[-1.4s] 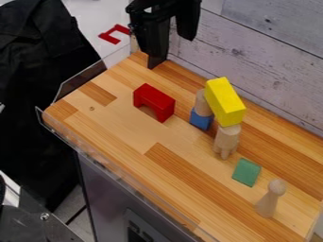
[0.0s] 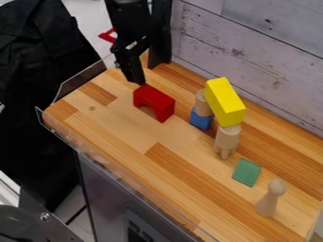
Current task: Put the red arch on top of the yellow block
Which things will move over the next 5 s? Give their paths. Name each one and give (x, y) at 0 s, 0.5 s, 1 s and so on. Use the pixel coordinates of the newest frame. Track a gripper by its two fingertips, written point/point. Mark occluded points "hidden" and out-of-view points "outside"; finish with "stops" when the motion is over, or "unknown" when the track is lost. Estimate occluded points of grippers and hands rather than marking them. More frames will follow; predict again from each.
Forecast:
red arch block: (154, 103) (154, 103) (154, 103) (153, 103) (158, 78) (190, 27) (216, 18) (226, 47) (233, 58) (234, 67) (233, 73)
black robot gripper: (138, 83)/(165, 62) (138, 99)/(163, 80) (136, 102)/(160, 84) (134, 109)/(154, 93) (139, 85)/(158, 70) (167, 31)/(188, 18) (191, 20)/(214, 12) (203, 51)/(228, 42) (211, 61)/(237, 52) (212, 70)/(238, 62) (211, 76)/(237, 68)

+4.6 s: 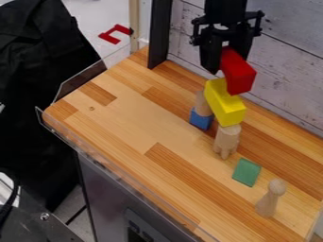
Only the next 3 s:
red arch block: (234, 69) (233, 74) (234, 78) (234, 84) (231, 86) stops
black robot gripper: (212, 72)/(238, 64) (211, 76)/(237, 68) (212, 80)/(238, 72) (212, 86)/(239, 78) (208, 87)/(245, 79) (198, 20)/(235, 9) (158, 21)/(195, 7)

